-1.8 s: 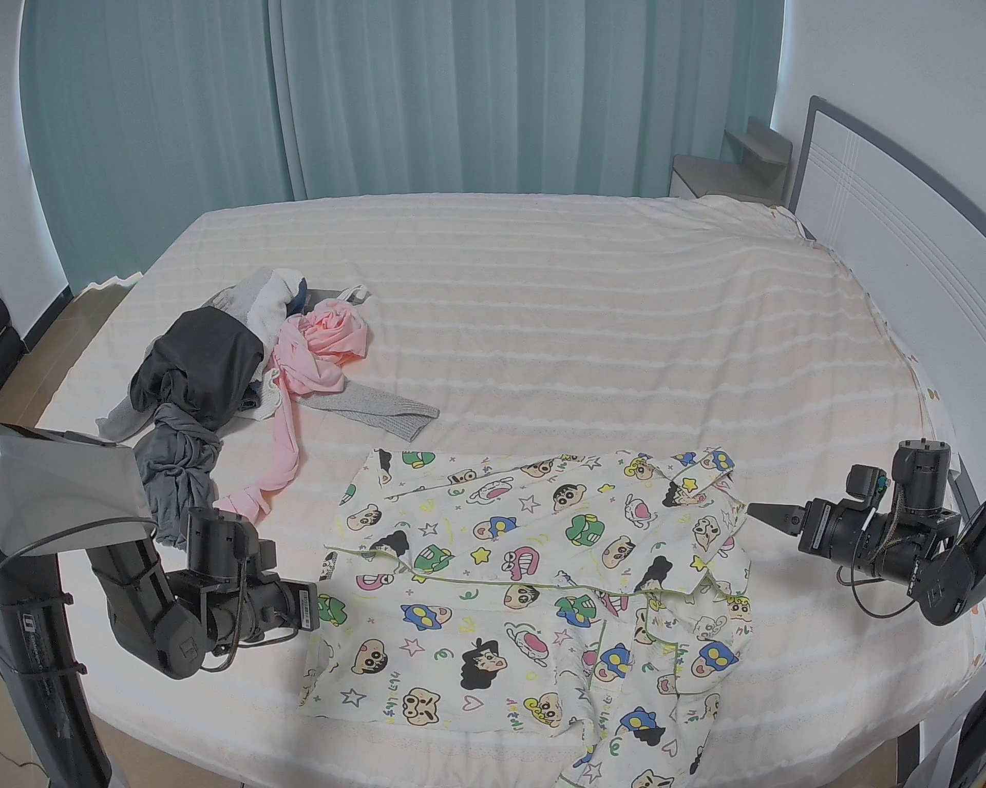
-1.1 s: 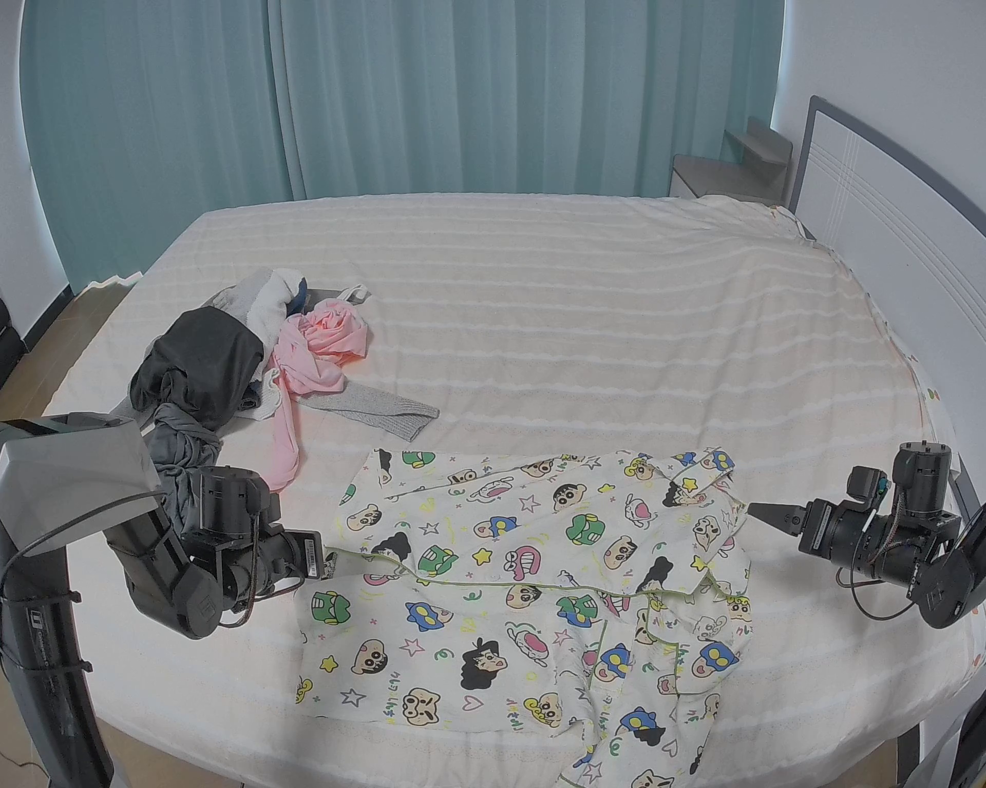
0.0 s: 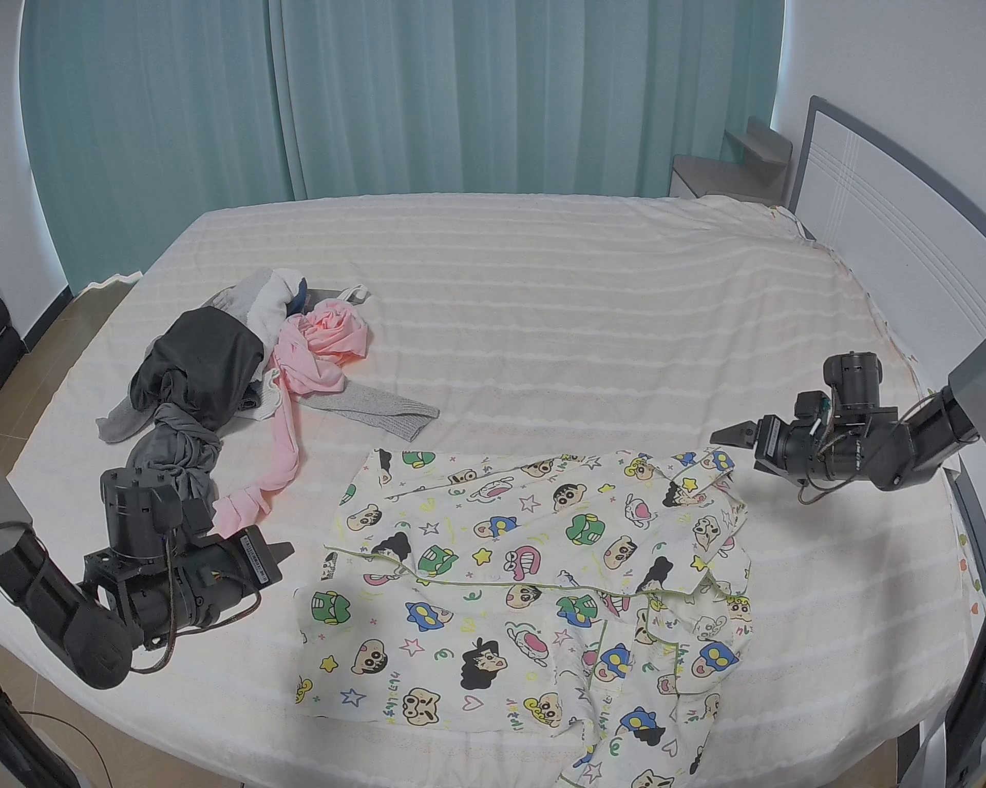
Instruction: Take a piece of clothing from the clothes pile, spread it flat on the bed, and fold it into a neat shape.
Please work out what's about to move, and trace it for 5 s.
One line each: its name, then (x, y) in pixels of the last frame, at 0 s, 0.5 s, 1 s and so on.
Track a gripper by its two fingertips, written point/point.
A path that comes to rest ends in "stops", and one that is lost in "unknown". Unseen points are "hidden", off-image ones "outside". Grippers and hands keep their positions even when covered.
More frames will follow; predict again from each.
robot's left gripper: (285, 547)/(287, 546) (290, 566)/(292, 565) (294, 576)/(296, 574) (292, 575)/(294, 574) (291, 569)/(294, 568) (293, 572)/(295, 572) (294, 577)/(297, 576) (293, 577)/(295, 576) (294, 578)/(296, 577) (294, 580)/(296, 579) (289, 562)/(291, 561)
robot's right gripper: (711, 431)/(754, 457) (682, 445)/(728, 468) (670, 450)/(715, 469) (678, 446)/(681, 447) (674, 383)/(676, 384) (667, 370)/(683, 379) (657, 342)/(700, 373) (656, 386)/(702, 413) (649, 409)/(696, 433) (679, 397)/(725, 422) (697, 402)/(743, 432)

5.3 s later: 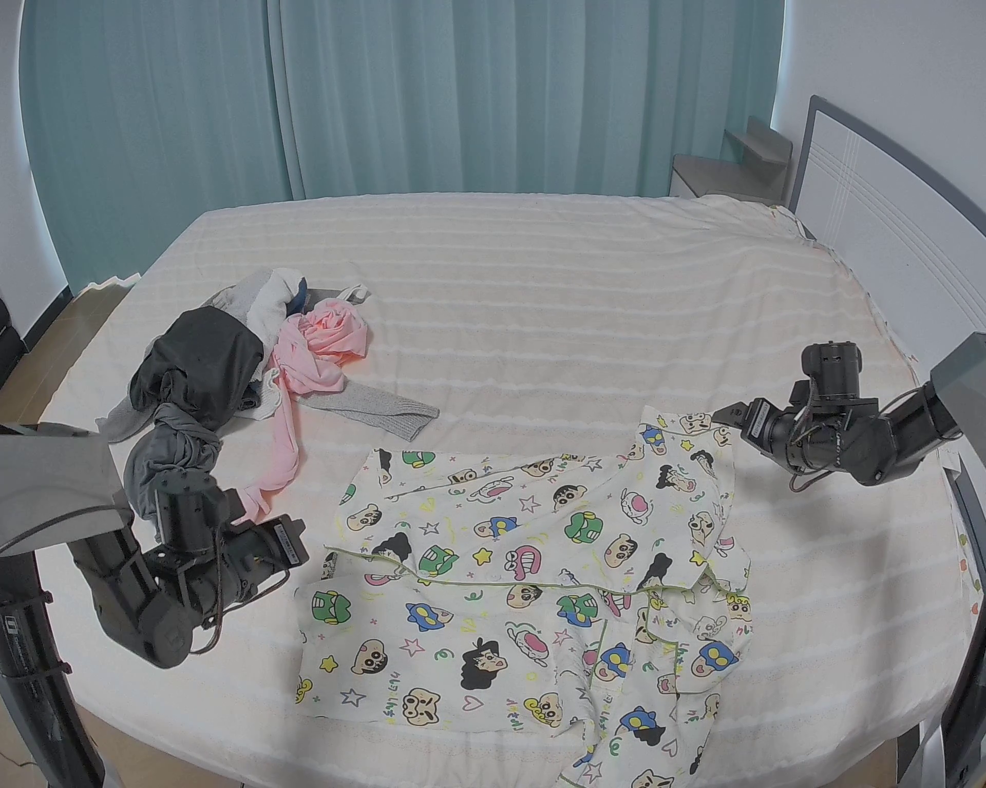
robot's left gripper: (296, 523)/(298, 522) (332, 447)/(335, 446) (353, 484)/(356, 483) (380, 473)/(382, 473) (403, 488)/(406, 488) (405, 495)/(408, 494) (387, 434)/(389, 433) (368, 421)/(371, 420) (363, 364)/(365, 363) (383, 455)/(386, 454) (395, 466)/(398, 466)
robot's right gripper: (714, 410)/(761, 442) (770, 418)/(810, 447) (796, 451)/(829, 477) (798, 461)/(830, 485) stops

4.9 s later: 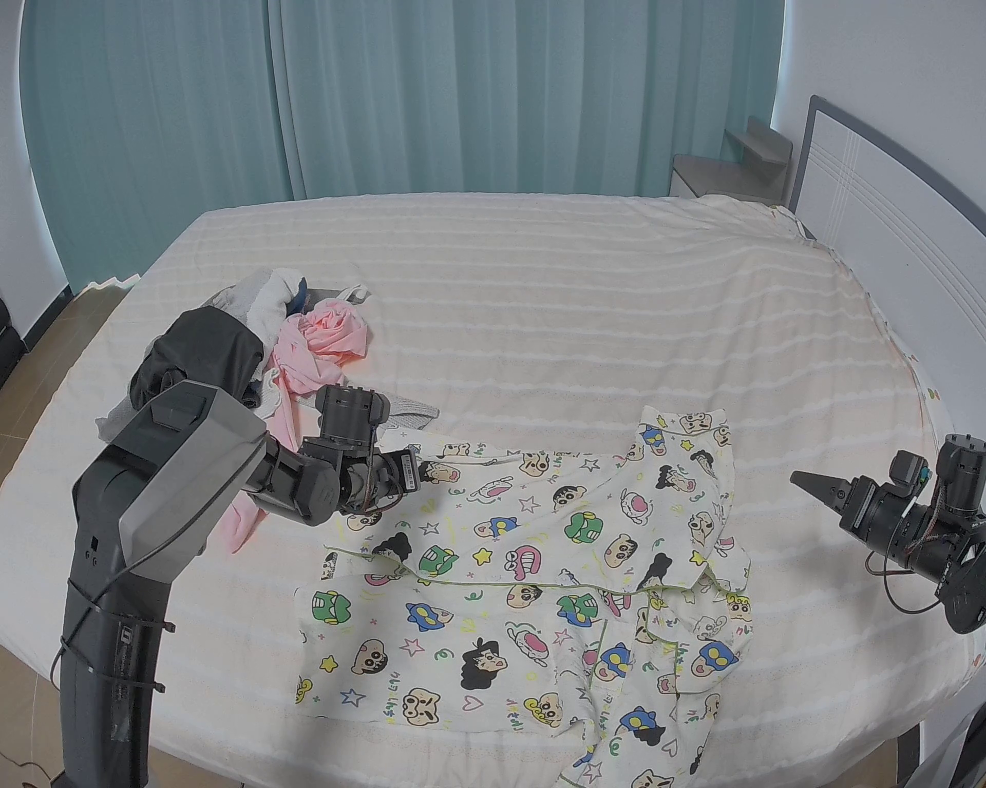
cartoon print pajama shirt: (542, 585) (542, 585) (541, 584) (541, 583) (541, 582) (541, 581) (541, 575) (541, 568) stops
robot's left gripper: (393, 468)/(396, 467) (401, 463)/(404, 462) (398, 437)/(400, 437) (383, 469)/(386, 468) (378, 395)/(380, 394) (366, 313)/(369, 312) (343, 415)/(346, 414) (309, 556)/(312, 555) (281, 604)/(333, 591) (266, 600)/(323, 576) (264, 598)/(319, 571)
robot's right gripper: (796, 467)/(828, 491) (796, 467)/(828, 491) (796, 468)/(829, 491) (796, 471)/(829, 493) (796, 471)/(829, 494) (798, 468)/(830, 491) (794, 477)/(827, 496) (780, 505)/(818, 519) (769, 519)/(809, 530) (747, 497)/(786, 518) (716, 494)/(754, 519)

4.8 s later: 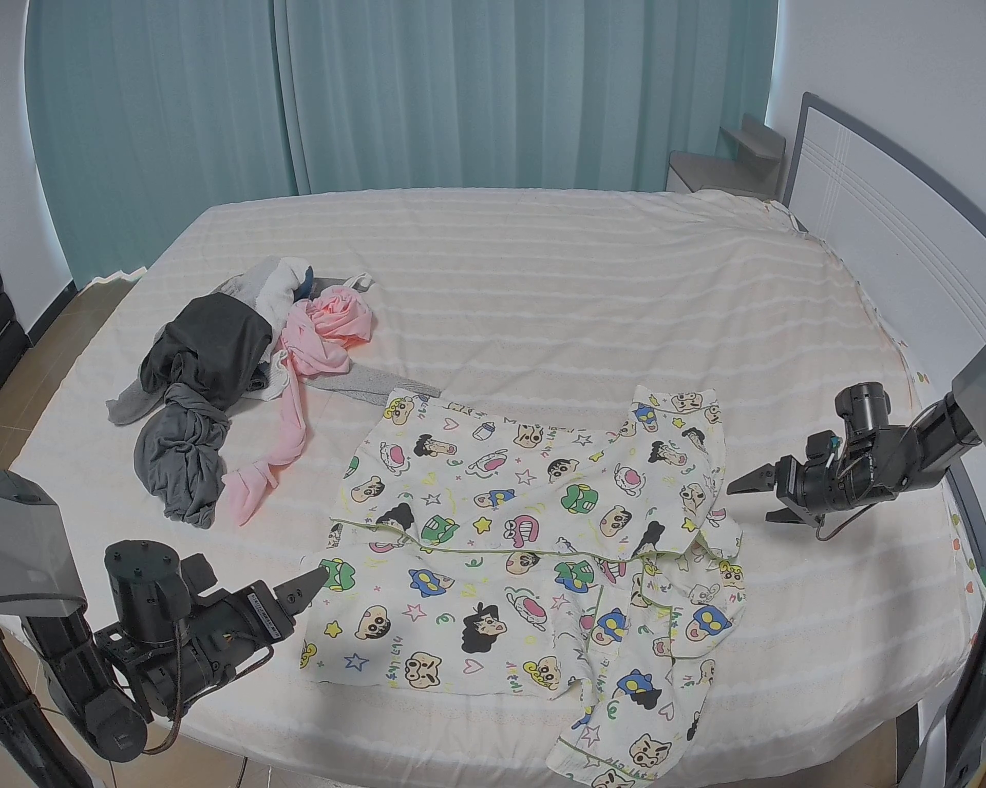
robot's left gripper: (264, 598)/(320, 572) (264, 599)/(318, 571) (264, 600)/(319, 571) (264, 599)/(318, 570) (261, 594)/(314, 565) (261, 594)/(314, 565) (260, 594)/(314, 565) (259, 594)/(312, 564) (262, 598)/(315, 569) (271, 634)/(326, 611) (276, 652)/(333, 641)
robot's right gripper: (728, 483)/(766, 509) (704, 504)/(742, 528) (717, 513)/(725, 519) (729, 500)/(731, 502) (756, 476)/(758, 477) (773, 472)/(775, 473) (781, 470)/(783, 471) (785, 468)/(787, 470) (772, 458)/(808, 489) (780, 507)/(818, 528) (781, 543)/(820, 556)

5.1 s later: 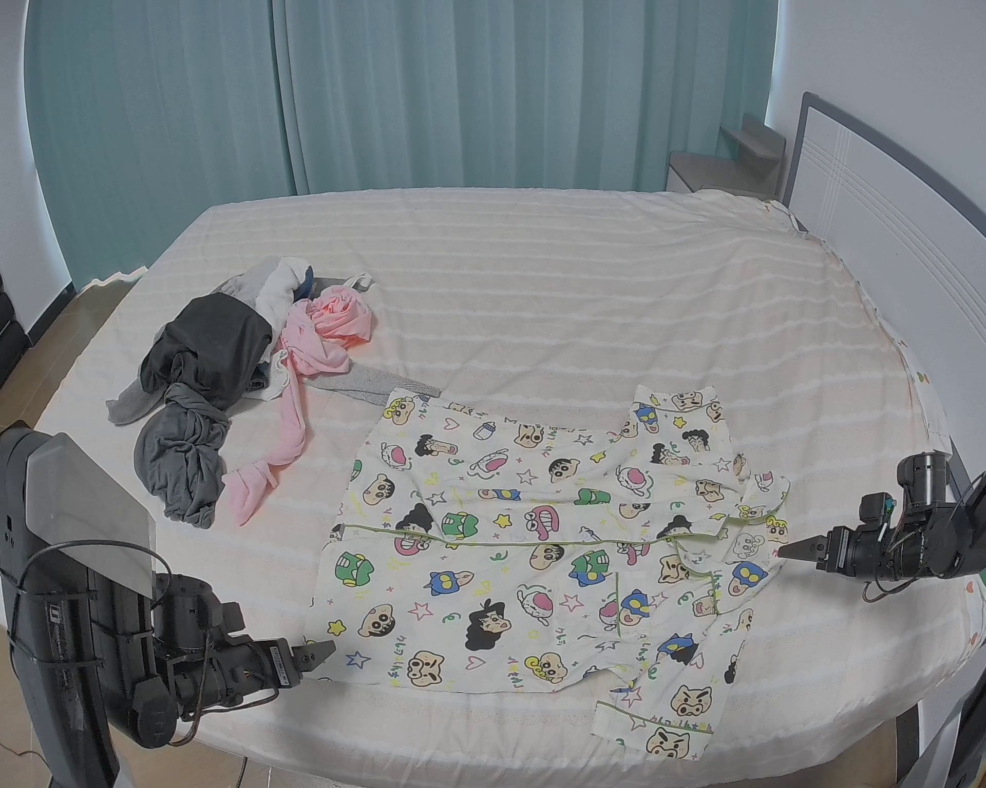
robot's left gripper: (269, 649)/(328, 644) (270, 643)/(327, 639) (291, 636)/(345, 629) (307, 632)/(356, 627) (327, 648)/(329, 648) (310, 656)/(313, 656) (307, 650)/(309, 649) stops
robot's right gripper: (781, 544)/(819, 556) (785, 546)/(821, 558) (784, 545)/(820, 558) (785, 545)/(820, 557) (788, 545)/(823, 558) (780, 588)/(816, 591) (763, 576)/(798, 583) (735, 611)/(775, 602) (717, 627)/(760, 622) (697, 635)/(743, 628) (725, 637)/(727, 637)

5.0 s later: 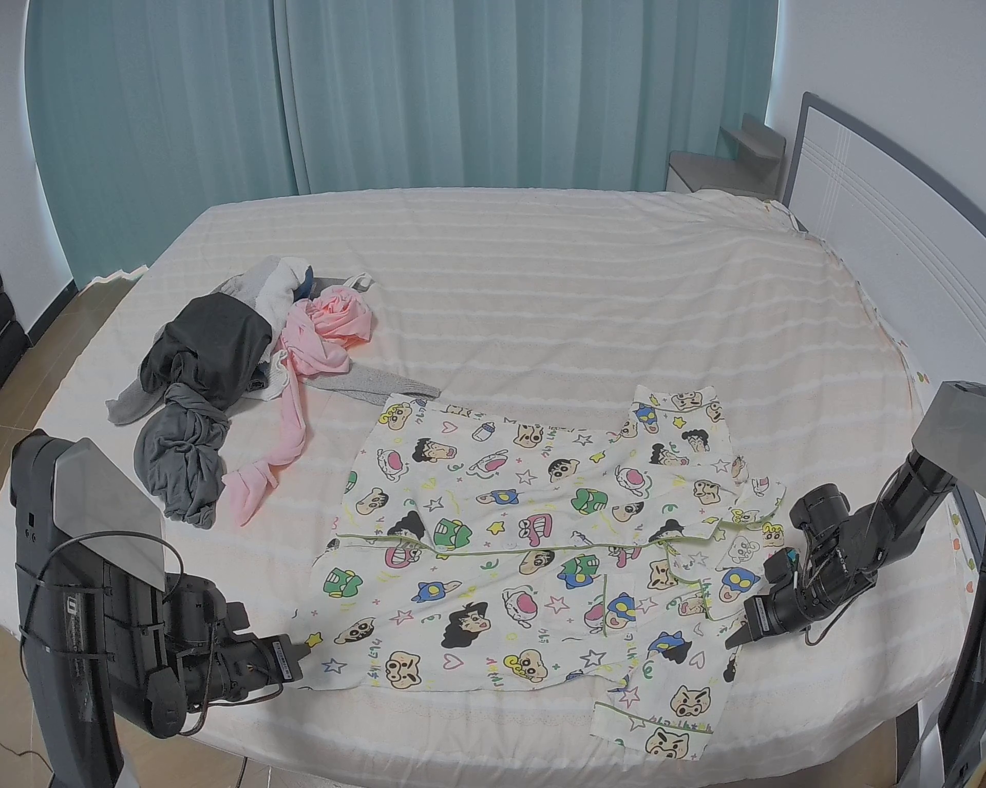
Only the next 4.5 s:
robot's left gripper: (301, 647)/(304, 647) (298, 656)/(300, 655) (291, 664)/(294, 664) (291, 673)/(293, 674) (272, 674)/(316, 675) (274, 652)/(317, 642) (255, 633)/(290, 619) stops
robot's right gripper: (725, 637)/(727, 637) (739, 649)/(741, 649) (753, 654)/(755, 654) (761, 660)/(763, 660) (747, 655)/(786, 643) (742, 575)/(788, 572) (702, 526)/(753, 535) (696, 512)/(743, 523) (719, 504)/(722, 504) (712, 466)/(714, 467)

